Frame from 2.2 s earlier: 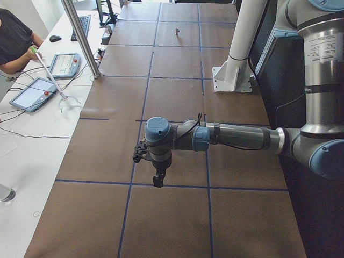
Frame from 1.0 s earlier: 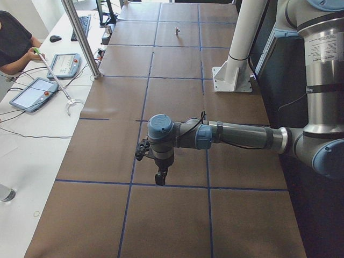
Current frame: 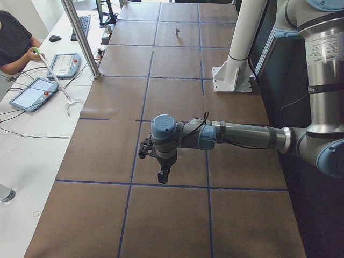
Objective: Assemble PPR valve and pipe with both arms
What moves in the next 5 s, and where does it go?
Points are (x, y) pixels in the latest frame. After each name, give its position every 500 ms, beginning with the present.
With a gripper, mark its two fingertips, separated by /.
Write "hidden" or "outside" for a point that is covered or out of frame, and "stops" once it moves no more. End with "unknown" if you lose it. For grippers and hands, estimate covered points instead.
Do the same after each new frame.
white and brass PPR valve: hidden hidden (167, 139) (167, 139) (167, 139) (167, 139) (167, 139) (167, 139) (167, 139) (164, 126) (163, 104)
robot's left gripper: (165, 179)/(172, 162) (162, 169)/(171, 154) (164, 155)/(170, 140) (166, 141)/(170, 127) (166, 142)/(171, 129) (166, 143)/(171, 130) (166, 140)/(169, 131) (166, 139)/(169, 131) (167, 138)/(169, 133) (166, 131)/(168, 126) (162, 104)/(163, 99)

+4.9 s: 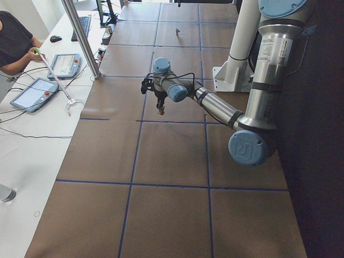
white and brass PPR valve: (161, 109) (170, 85) (172, 74) (170, 69) (170, 70) (171, 71) stops
robot's left gripper: (161, 111)/(163, 106) (171, 83)/(172, 79) (174, 70)/(174, 66) (172, 69)/(172, 65) (173, 70)/(172, 67) (173, 70)/(172, 67) (173, 71)/(173, 68) (174, 71)/(174, 68) (174, 71)/(174, 68) (174, 72)/(174, 65) (175, 69)/(175, 61)

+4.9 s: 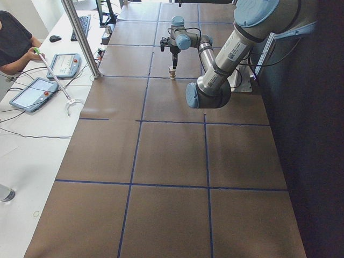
small metal pipe fitting: hidden hidden hidden (177, 31) (177, 31) (177, 31) (176, 30) (175, 31) (172, 37) (168, 48) (166, 57)
robot's left gripper: (175, 69)/(174, 61) (178, 73)/(177, 64) (180, 77)/(180, 67) (181, 79)/(181, 69) (181, 79)/(181, 69) (181, 79)/(181, 69) (181, 79)/(181, 69) (181, 78)/(181, 68) (182, 78)/(182, 68) stops
robot's right gripper: (180, 8)/(176, 5) (179, 13)/(177, 10) (177, 24)/(176, 19) (176, 30)/(176, 25) (177, 32)/(177, 27) (178, 33)/(177, 28) (178, 32)/(178, 31) (176, 31)/(176, 29) (172, 39)/(173, 38) (167, 51)/(169, 50) (167, 59)/(169, 58)

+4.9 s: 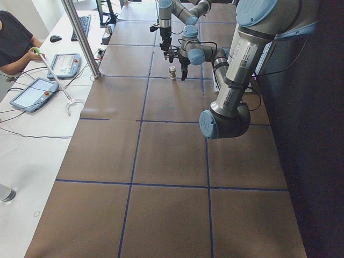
small metal pipe fitting: (166, 56) (168, 60) (171, 63) (172, 64) (172, 65) (173, 65) (173, 65) (173, 65) (173, 65) hidden hidden
robot's left gripper: (183, 80)/(182, 70) (183, 81)/(182, 71) (183, 81)/(182, 71) (183, 81)/(182, 71) (183, 81)/(182, 71) (183, 81)/(182, 71) (183, 81)/(182, 70) (183, 80)/(182, 70) (182, 83)/(181, 73) (177, 94)/(179, 84) (170, 112)/(174, 101)
robot's right gripper: (166, 58)/(168, 56) (170, 61)/(171, 60) (172, 63)/(174, 61) (173, 63)/(175, 62) (173, 64)/(175, 62) (173, 64)/(175, 62) (173, 64)/(176, 61) (172, 63)/(177, 59) (171, 49)/(176, 45) (171, 32)/(173, 28) (171, 17)/(172, 12)

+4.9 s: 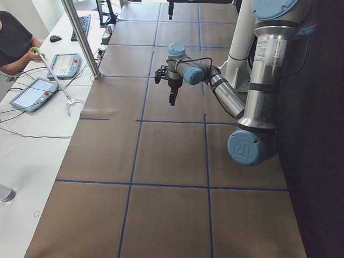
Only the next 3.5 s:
robot's left gripper: (171, 108)/(175, 97) (163, 131)/(169, 117) (153, 171)/(161, 153) (161, 188)/(166, 168) (163, 187)/(167, 167) (160, 180)/(165, 161) (159, 178)/(164, 159) (163, 182)/(167, 163)
robot's right gripper: (171, 19)/(172, 15) (172, 8)/(171, 4) (175, 1)/outside (176, 1)/outside (176, 3)/outside (176, 2)/outside stops

